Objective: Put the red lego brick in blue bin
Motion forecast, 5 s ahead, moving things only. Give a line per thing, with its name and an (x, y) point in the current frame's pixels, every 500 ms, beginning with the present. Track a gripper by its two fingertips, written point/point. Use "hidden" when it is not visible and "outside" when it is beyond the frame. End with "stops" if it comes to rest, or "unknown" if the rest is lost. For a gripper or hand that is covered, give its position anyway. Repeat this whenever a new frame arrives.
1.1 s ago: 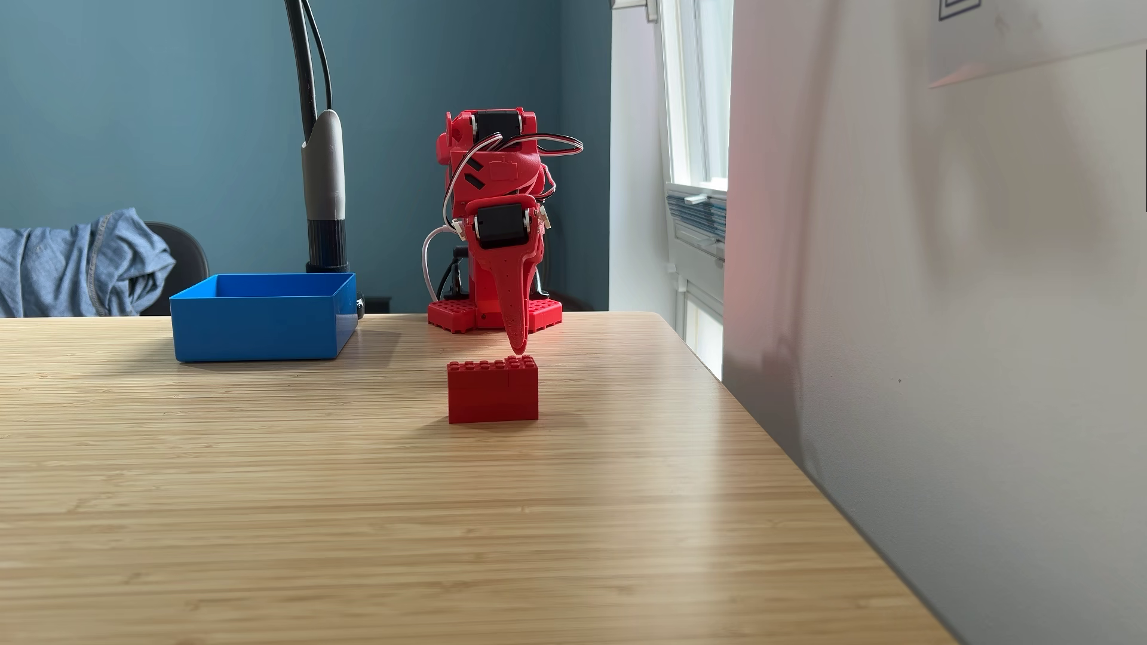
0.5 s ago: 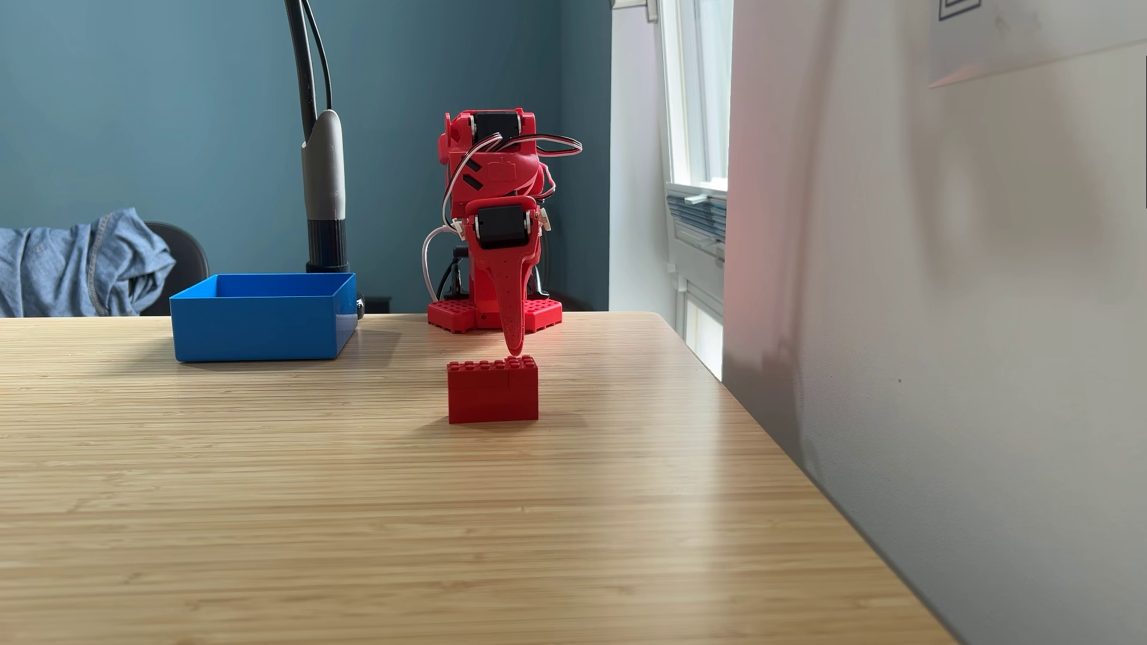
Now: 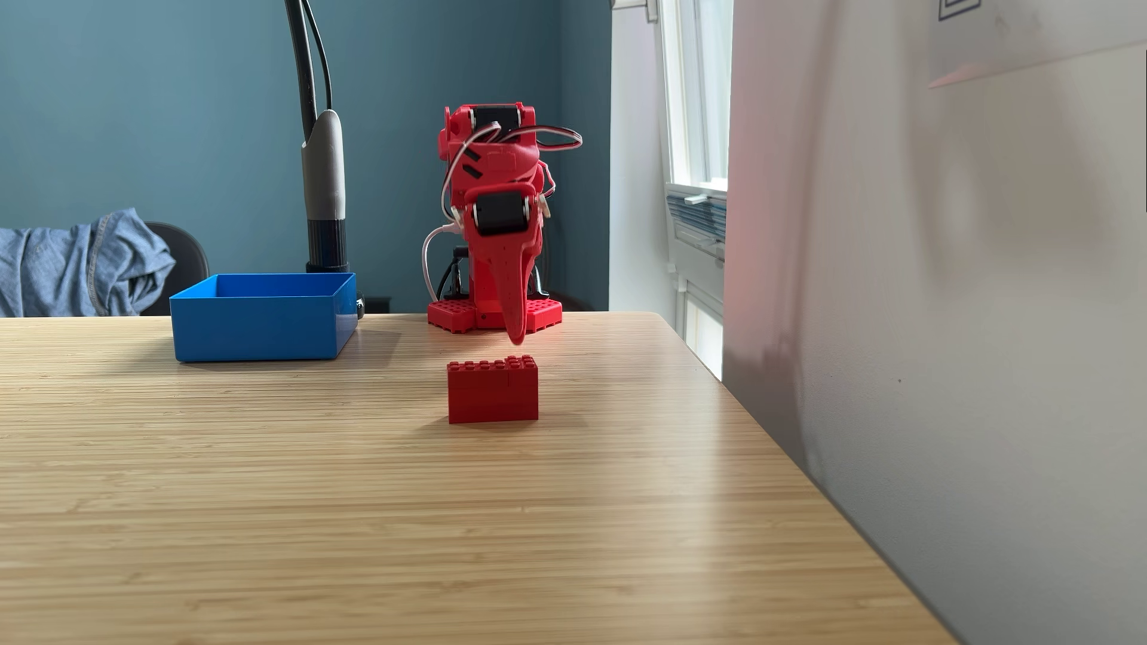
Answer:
red lego brick: (493, 389) (493, 389) (493, 389) (493, 389) (493, 389) (491, 389) (476, 368) (418, 291) (353, 233) (330, 262) (307, 290)
gripper: (517, 348)/(517, 348) (519, 301)/(519, 301) (522, 267)/(509, 256) (500, 315)/(484, 318) (484, 385)/(470, 400) (485, 404)/(477, 414) (485, 400)/(479, 405) (418, 313)/(408, 318) (332, 236)/(320, 237) (287, 254)/(274, 255) (300, 304)/(288, 305)

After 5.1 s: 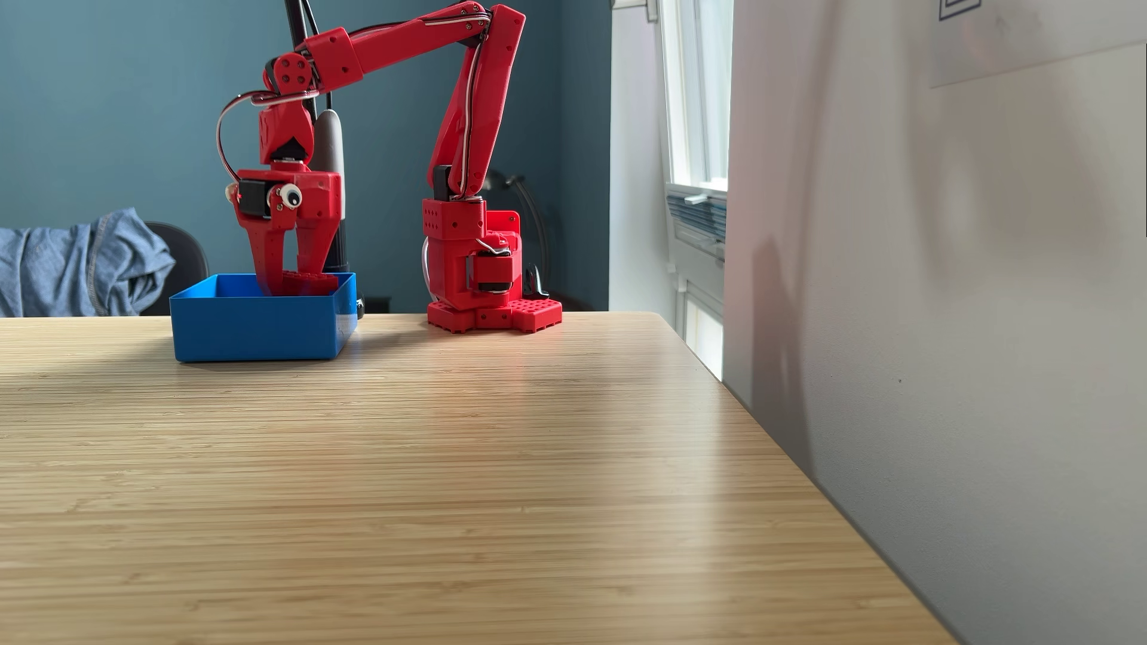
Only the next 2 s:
gripper: (304, 313)/(292, 314) (304, 329)/(284, 331) (308, 273)/(296, 275) (331, 232)/(331, 232) (414, 225)/(414, 225)

